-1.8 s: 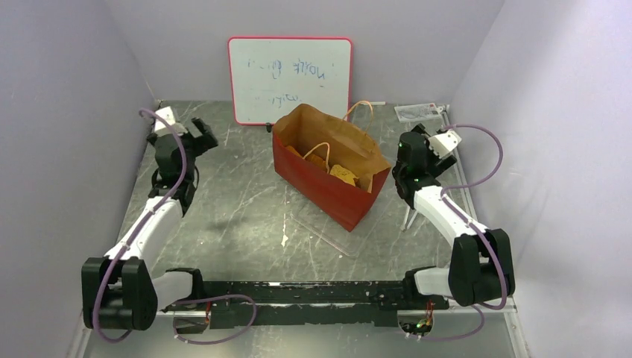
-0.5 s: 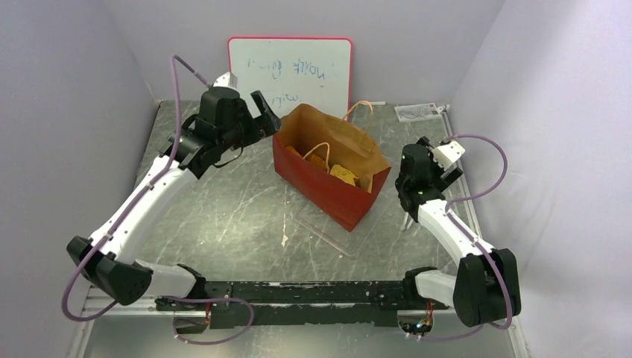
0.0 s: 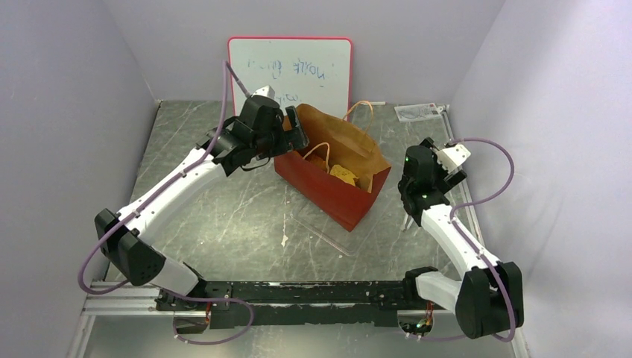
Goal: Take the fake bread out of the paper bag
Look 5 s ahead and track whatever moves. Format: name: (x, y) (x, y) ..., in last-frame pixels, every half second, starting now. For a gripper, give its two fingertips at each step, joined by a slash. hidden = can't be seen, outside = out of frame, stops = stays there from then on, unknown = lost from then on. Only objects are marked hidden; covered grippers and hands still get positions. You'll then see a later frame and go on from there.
red paper bag: (330, 166) (331, 167) (333, 167) (333, 164) (319, 159) (310, 156) (310, 156) (310, 156) (311, 156) (312, 154) (288, 143)
long orange bread loaf: (308, 160) (314, 163) (320, 165) (320, 163) (304, 153) (293, 147) (293, 147) (294, 147) (295, 147) (299, 140) (284, 128)
yellow bread slice: (344, 176) (343, 179) (342, 182) (338, 181) (322, 173) (311, 167) (311, 167) (311, 167) (312, 167) (309, 166) (284, 155)
brown-crusted bread slice: hidden hidden hidden hidden hidden (306, 148) (306, 148) (306, 148) (307, 148) (314, 148) (295, 137)
robot's left gripper: (279, 149)/(309, 140) (288, 151)/(316, 142) (306, 150)/(308, 149) (307, 133)/(309, 132) (277, 93)/(278, 92) (249, 93)/(265, 84) (269, 137)/(293, 131) (274, 139)/(299, 130) (289, 147)/(293, 145) (293, 138)/(295, 137) (267, 110)/(270, 109)
robot's right gripper: (429, 153)/(451, 175) (427, 156)/(449, 178) (426, 160)/(447, 182) (425, 163)/(446, 184) (424, 166)/(445, 187) (424, 167)/(445, 187) (422, 168)/(444, 188) (420, 170)/(442, 189) (419, 170)/(441, 189) (414, 173)/(436, 192) (395, 174)/(419, 192)

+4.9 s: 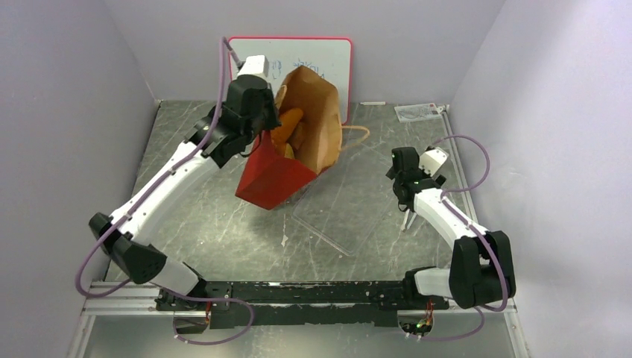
red paper bag: (290, 141) (270, 154) (260, 163) (258, 167) (252, 169) (243, 168) (236, 160) (231, 151) stops
long orange bread loaf: (286, 127) (266, 139) (256, 151) (256, 155) (251, 156) (242, 154) (230, 145) (221, 139) (216, 136) (217, 138) (222, 138)
yellow bread slice: (286, 153) (267, 168) (258, 180) (258, 186) (252, 189) (243, 188) (235, 180) (229, 169) (226, 163) (226, 166) (230, 169)
brown-crusted bread slice: (297, 136) (278, 148) (269, 159) (271, 164) (265, 166) (255, 163) (245, 154) (238, 146) (233, 142) (234, 144) (238, 145)
round orange bread roll: (275, 148) (254, 162) (243, 174) (242, 178) (235, 180) (226, 180) (218, 172) (212, 164) (209, 160) (209, 162) (212, 164)
transparent plastic tray: (343, 203) (343, 203) (341, 201) (338, 192) (334, 181) (333, 173) (333, 170) (335, 169) stops
robot's left gripper: (276, 109)/(278, 109) (241, 128)/(244, 128) (237, 134)/(240, 134) (236, 136)/(238, 136) (227, 140)/(230, 140) (216, 141)/(219, 141) (206, 137)/(209, 136) (196, 124)/(198, 123) stops
robot's right gripper: (400, 173)/(423, 191) (371, 187)/(395, 203) (368, 201)/(387, 214) (368, 203)/(372, 207) (366, 206)/(367, 210) (354, 190)/(355, 199) (353, 190)/(363, 211) (356, 166)/(372, 187) (393, 128)/(405, 149) (397, 115)/(408, 133) (397, 109)/(410, 125)

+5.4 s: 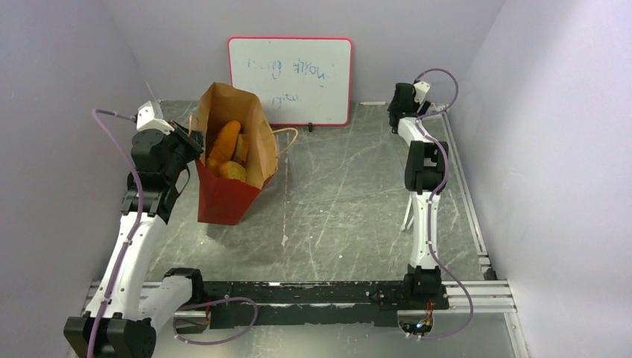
red paper bag: (234, 153) (234, 150) (238, 148) (238, 146) (239, 144) (239, 146) (241, 147) (242, 150) stops
long orange bread loaf: (224, 142) (224, 138) (233, 135) (232, 132) (236, 129) (236, 131) (238, 132) (239, 136) (242, 137) stops
yellow bread slice: (232, 173) (231, 171) (239, 172) (238, 170) (241, 171) (241, 172) (243, 173) (244, 174) stops
brown-crusted bread slice: (240, 148) (239, 145) (250, 143) (250, 139) (254, 137) (254, 139) (256, 141) (257, 144) stops
round orange bread roll: (214, 168) (213, 166) (221, 167) (220, 166) (222, 167) (222, 169) (224, 171) (225, 172) stops
metal tongs with white handles: (418, 195) (418, 195) (418, 195) (418, 195) (417, 205) (415, 225) (415, 230) stops
clear plastic packet with label: (419, 113) (419, 113) (422, 117) (427, 135) (425, 157) (423, 177) (424, 178) (424, 178) (425, 179) (432, 184) (445, 193)
transparent plastic tray: (338, 168) (338, 168) (338, 168) (338, 168) (338, 168) (338, 168) (338, 168) (338, 168) (342, 168) (346, 166) (351, 164)
robot's left gripper: (200, 133)/(202, 132) (202, 132)/(203, 131) (206, 131)/(208, 130) (204, 130)/(205, 130) (203, 131)/(204, 131) (203, 133)/(204, 132) (205, 134)/(206, 133) (207, 134)/(209, 133) (211, 134)/(212, 133) stops
robot's right gripper: (400, 108)/(417, 118) (407, 98)/(422, 103) (414, 109)/(427, 113) (421, 130)/(433, 135) (421, 150)/(427, 159) (424, 177)/(429, 187) (423, 144)/(431, 158) (395, 145)/(403, 159) (396, 153)/(403, 166) (405, 155)/(411, 169) (424, 164)/(429, 179)

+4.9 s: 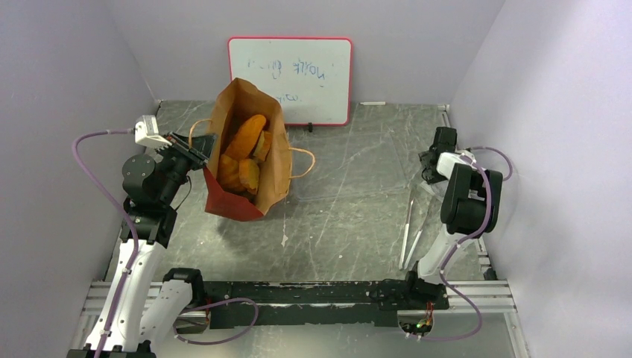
red paper bag: (247, 151) (247, 151) (249, 152) (250, 152) (249, 153) (248, 154) (247, 154) (244, 152) (229, 155) stops
long orange bread loaf: (246, 136) (246, 137) (248, 138) (250, 138) (249, 140) (249, 141) (246, 141) (241, 140) (214, 144) stops
yellow bread slice: (249, 175) (248, 175) (251, 175) (252, 176) (252, 178) (251, 178) (249, 178) (247, 177) (228, 173) stops
brown-crusted bread slice: (262, 145) (262, 146) (265, 147) (265, 147) (265, 148) (265, 149) (262, 149) (258, 147) (233, 147) stops
round orange bread roll: (230, 173) (230, 173) (232, 173) (233, 174) (233, 175) (233, 176) (230, 176) (227, 175) (210, 175) stops
metal tongs with white handles: (415, 230) (415, 230) (415, 230) (415, 230) (415, 230) (411, 230) (405, 226) (397, 220) (346, 194) (327, 186) (328, 185)
robot's left gripper: (214, 134)/(216, 134) (214, 134)/(216, 133) (218, 134)/(219, 133) (219, 134)/(220, 134) (218, 136)/(219, 136) (217, 136)/(219, 136) (218, 136)/(219, 136) (210, 135)/(211, 134) (192, 137)/(193, 136) stops
robot's right gripper: (424, 164)/(428, 179) (435, 165)/(440, 181) (420, 138)/(432, 153) (408, 165)/(424, 177) (403, 193)/(419, 204) (400, 208)/(414, 218) (401, 214)/(403, 216) (401, 207)/(403, 208) (337, 179)/(339, 179) (316, 175)/(319, 175) (314, 171)/(328, 167)

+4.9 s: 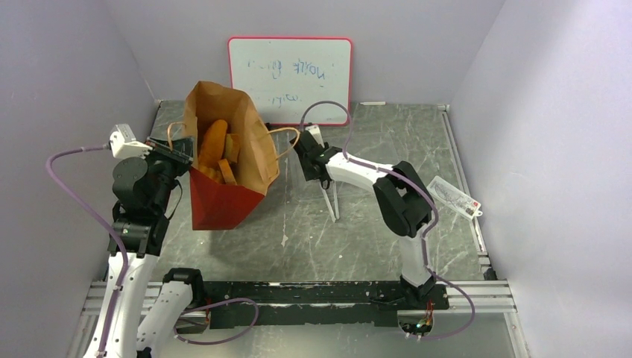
red paper bag: (228, 155) (212, 153) (208, 157) (205, 160) (212, 162) (219, 164) (220, 152) (205, 163) (223, 168) (243, 167) (246, 169)
long orange bread loaf: (212, 144) (197, 141) (192, 144) (187, 147) (195, 150) (204, 153) (209, 142) (197, 151) (218, 154) (242, 146) (244, 147)
yellow bread slice: (226, 172) (215, 171) (210, 173) (206, 174) (211, 175) (217, 177) (219, 164) (208, 173) (230, 180) (240, 178) (240, 179)
brown-crusted bread slice: (231, 147) (215, 144) (210, 147) (205, 149) (213, 153) (221, 156) (226, 146) (211, 155) (228, 161) (245, 157) (246, 157)
round orange bread roll: (208, 175) (198, 175) (194, 177) (190, 179) (195, 179) (201, 179) (205, 167) hidden (209, 182) hidden hidden
metal tongs with white handles: (328, 185) (328, 185) (330, 184) (332, 184) (341, 182) (351, 180) stops
transparent plastic tray: (348, 164) (348, 164) (350, 164) (352, 164) (362, 165) (373, 166) (379, 167) stops
robot's left gripper: (190, 137)/(191, 136) (172, 139)/(174, 138) (165, 141)/(167, 140) (169, 144)/(170, 143) (177, 147)/(178, 145) (187, 144)/(189, 143) (187, 125)/(189, 124) (181, 130)/(184, 130) (202, 138)/(204, 138) (240, 139)/(242, 140) (241, 142)/(243, 143)
robot's right gripper: (314, 173)/(327, 169) (301, 157)/(305, 156) (282, 176)/(285, 175) (292, 170)/(294, 169) (309, 163)/(311, 163) (316, 160)/(318, 159) (311, 148)/(323, 146) (326, 116)/(348, 116) (342, 140)/(370, 143) (346, 165)/(374, 170) (347, 177)/(373, 180)

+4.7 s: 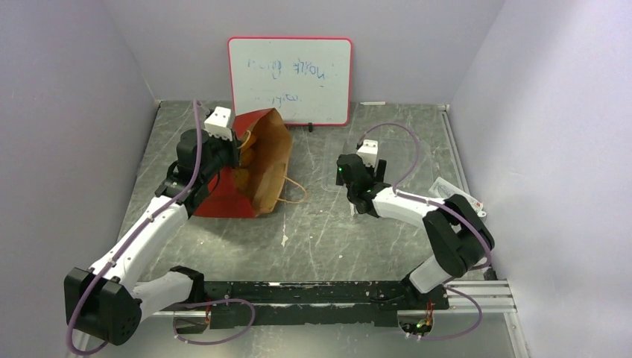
red paper bag: (246, 168) (246, 170) (246, 170) (246, 170) (247, 171) (247, 172) (247, 173) (247, 173) (246, 175) (244, 178) (239, 181)
metal tongs with white handles: (354, 180) (354, 180) (354, 180) (354, 179) (353, 174) (350, 177) (342, 184) (326, 198) (302, 210) (282, 216) (266, 211)
robot's left gripper: (241, 141)/(243, 141) (242, 143)/(244, 144) (242, 144)/(244, 144) (242, 144)/(244, 144) (241, 144)/(244, 144) (241, 144)/(243, 145) (241, 146)/(243, 147) (241, 147)/(243, 148) (243, 150)/(245, 151) (243, 154)/(245, 155) (243, 156)/(245, 156)
robot's right gripper: (347, 172)/(373, 176) (346, 178)/(370, 181) (347, 175)/(365, 178) (350, 175)/(363, 177) (349, 170)/(361, 172) (348, 172)/(360, 173) (338, 181)/(349, 182) (320, 195)/(330, 195) (289, 213)/(298, 211) (271, 214)/(281, 215) (259, 207)/(269, 210)

